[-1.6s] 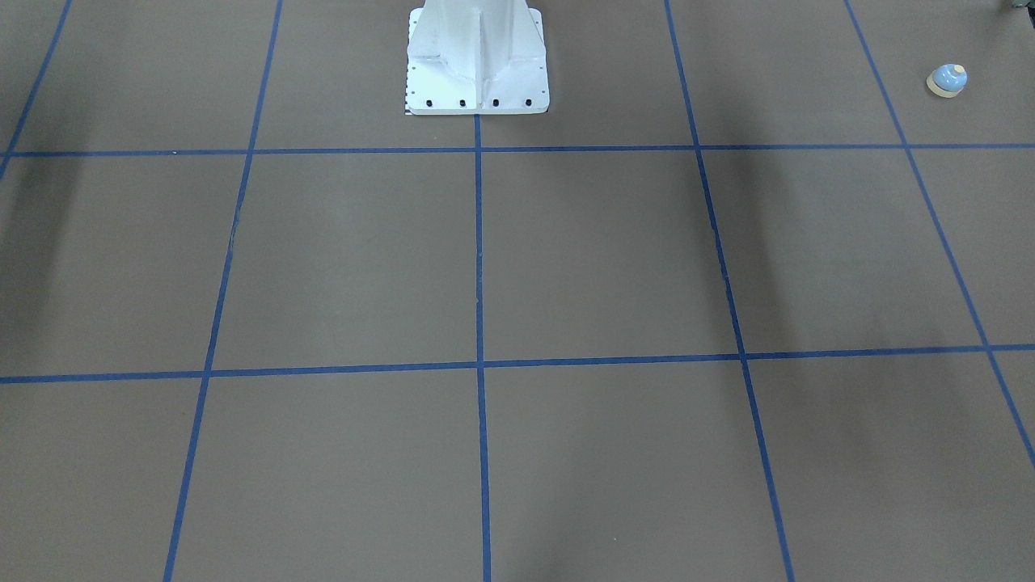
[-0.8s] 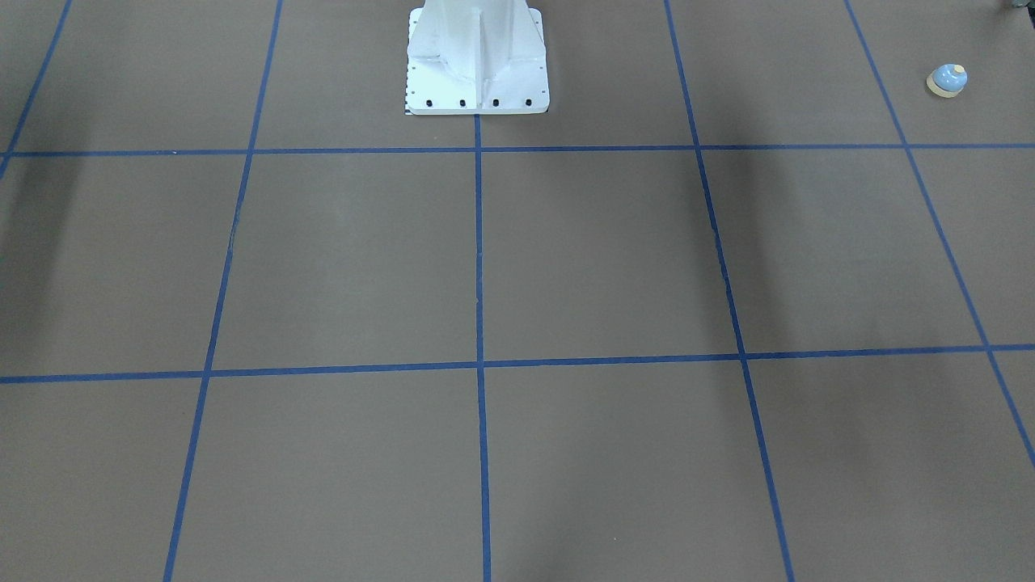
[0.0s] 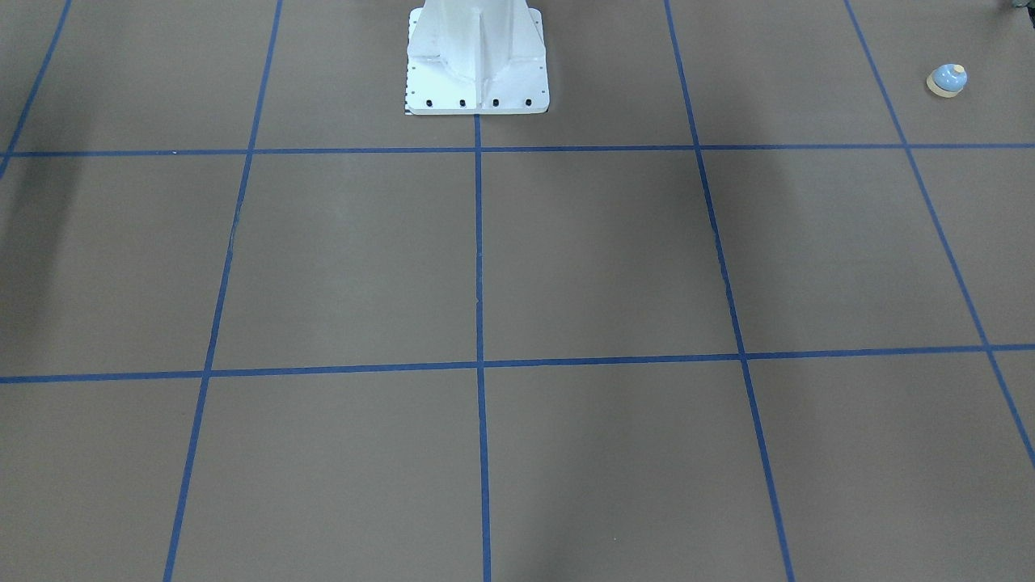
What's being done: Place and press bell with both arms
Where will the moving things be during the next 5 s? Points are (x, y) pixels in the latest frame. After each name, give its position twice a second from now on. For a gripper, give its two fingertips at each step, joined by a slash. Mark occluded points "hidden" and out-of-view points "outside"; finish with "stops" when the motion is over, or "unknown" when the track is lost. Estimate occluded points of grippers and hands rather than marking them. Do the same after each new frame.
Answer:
robot's left gripper: outside (1016, 64)/(964, 88) (926, 50)/(887, 93) (864, 52)/(843, 103) (882, 44)/(875, 95) (913, 42)/(913, 86) (928, 45)/(936, 85) (941, 54)/(953, 91) (935, 45)/(947, 82) (940, 44)/(952, 80) (947, 47)/(958, 83)

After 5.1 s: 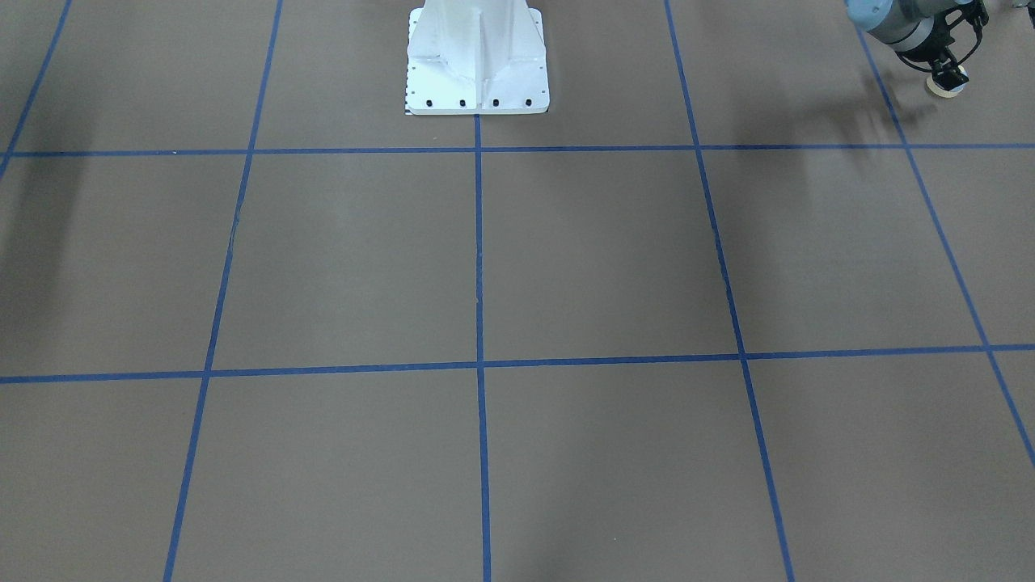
small blue bell: (946, 81) (946, 81) (947, 80) (948, 78) (949, 74) (959, 66) (980, 54) (1001, 41) (982, 29) (944, 23) (872, 53)
robot's left gripper: (948, 48)/(959, 84) (950, 53)/(961, 89) (948, 54)/(959, 90) (943, 57)/(953, 93) (942, 59)/(952, 95) (944, 65)/(952, 90) (981, 56)/(989, 81) (1000, 35)/(1005, 63) (973, 21)/(972, 52) outside/(931, 32) outside/(847, 24)

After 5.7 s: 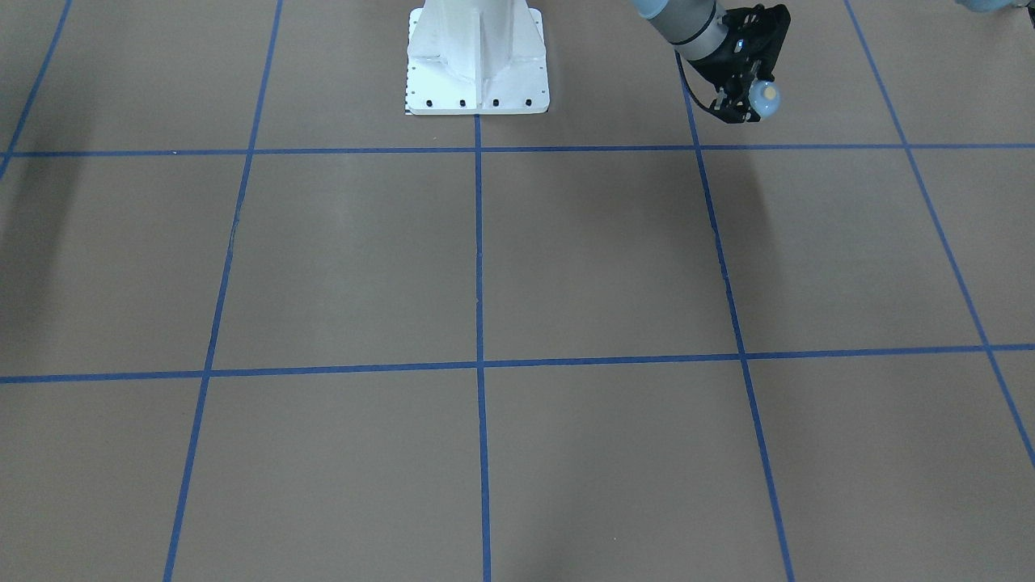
small blue bell: (763, 99) (704, 168) (645, 238) (580, 283) (511, 309) (480, 324) (465, 333) stops
robot's left gripper: (769, 86)/(755, 120) (741, 183)/(710, 208) (673, 247)/(631, 258) (595, 291)/(552, 289) (515, 316)/(475, 308) (493, 337)/(454, 329) (484, 339)/(444, 331) (488, 339)/(429, 327) (508, 368)/(444, 353) (649, 413)/(583, 396) (809, 408)/(741, 390)
robot's right gripper: outside outside outside outside outside outside outside outside outside (34, 277)/outside (256, 290)/(187, 290)

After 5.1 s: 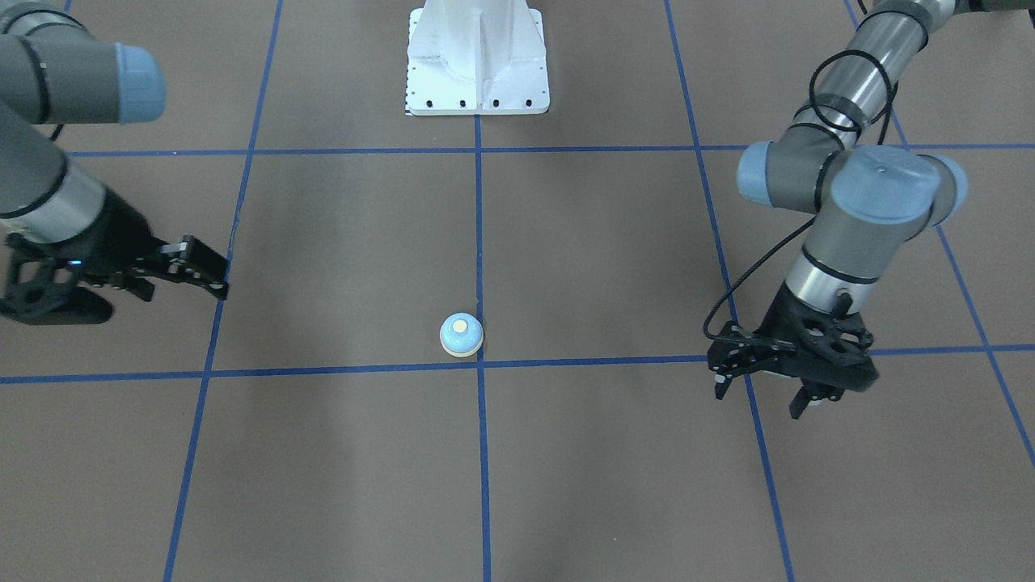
robot's left gripper: (830, 400)/(761, 383) (975, 300)/(899, 285) outside/(988, 237) outside/(1007, 232) outside/(1010, 233) outside/(1013, 234) outside/(1014, 234) outside/(1014, 234) outside outside outside
robot's right gripper: (286, 290)/(216, 289) (401, 302)/(334, 300) (462, 319)/(410, 319) (474, 327)/(440, 327) (464, 319)/(464, 319) (460, 324)/(460, 324) (454, 329)/(454, 329) (452, 332)/(452, 332) (443, 336)/(434, 336) (329, 331)/(273, 335) (105, 331)/(21, 347)

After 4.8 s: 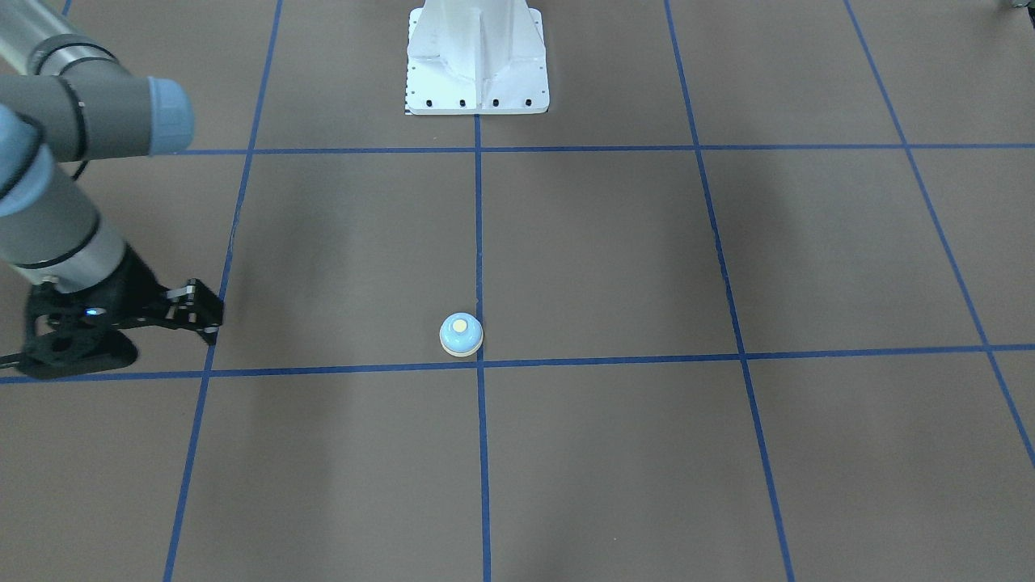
robot's right gripper: (200, 336)/(120, 348) outside outside outside outside outside outside outside outside outside outside

